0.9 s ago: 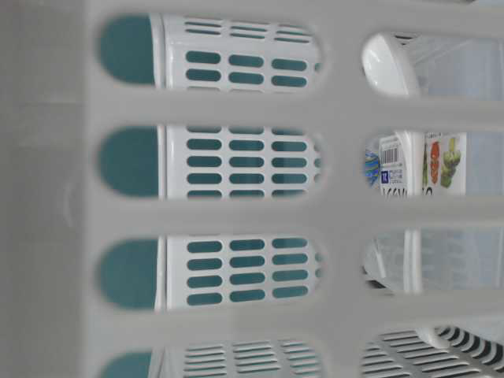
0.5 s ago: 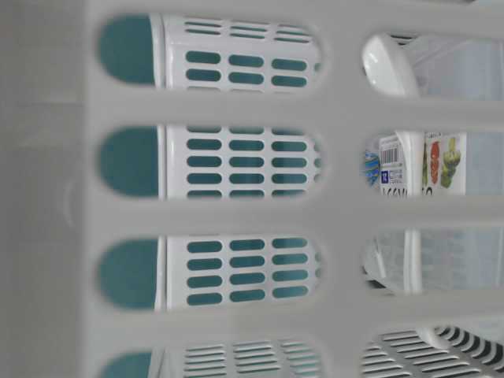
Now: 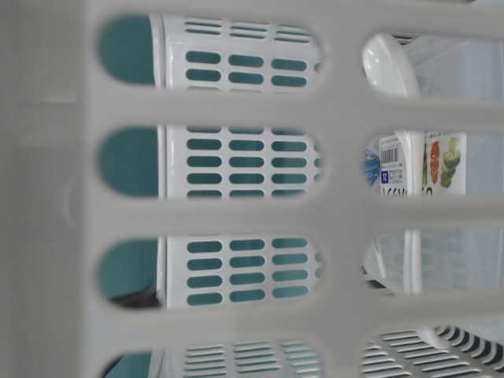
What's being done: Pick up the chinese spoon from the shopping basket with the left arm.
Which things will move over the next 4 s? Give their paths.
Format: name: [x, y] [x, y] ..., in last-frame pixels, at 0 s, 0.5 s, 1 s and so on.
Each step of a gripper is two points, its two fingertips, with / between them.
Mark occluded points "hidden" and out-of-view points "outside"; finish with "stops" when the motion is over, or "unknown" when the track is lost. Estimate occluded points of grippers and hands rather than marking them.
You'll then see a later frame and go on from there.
white chinese spoon: [408, 167] [408, 167] [408, 167] [411, 167] [327, 166] [219, 165] [132, 164] stops
black robot gripper: [159, 296]/[153, 287] [244, 249]/[237, 243] [376, 200]/[367, 195] [435, 184]/[427, 175] [353, 183]/[347, 172] [241, 183]/[237, 171] [150, 183]/[148, 169] stops

